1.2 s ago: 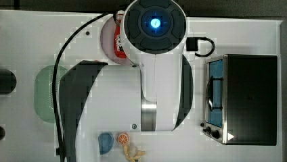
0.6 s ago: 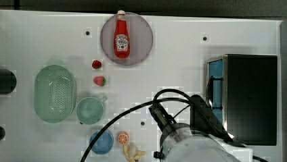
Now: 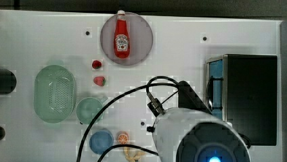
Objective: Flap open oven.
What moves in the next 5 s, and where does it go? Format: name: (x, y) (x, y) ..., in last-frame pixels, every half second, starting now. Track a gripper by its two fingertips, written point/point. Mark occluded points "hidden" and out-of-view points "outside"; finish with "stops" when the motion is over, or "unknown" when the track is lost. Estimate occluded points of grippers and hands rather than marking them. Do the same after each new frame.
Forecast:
blue oven door with black handle: (215, 93) (215, 93) (215, 93) (215, 93) (215, 93) (215, 93) (215, 93) (215, 93) (208, 93) (197, 93) (190, 92)
gripper: (168, 126)/(161, 116) (176, 122)/(169, 114) (200, 113)/(192, 109) (225, 107)/(217, 104) (229, 99)/(221, 97) (223, 99)/(216, 98) (224, 97)/(216, 96) (217, 95)/(210, 95) (206, 93)/(199, 94) (184, 94)/(178, 94) (177, 96)/(172, 97)

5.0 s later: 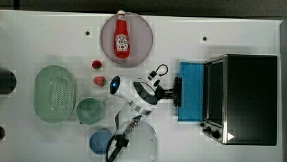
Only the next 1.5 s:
gripper: (177, 96)/(172, 97) (175, 95)/(171, 95) (167, 93)/(162, 90) (156, 81)/(150, 75)

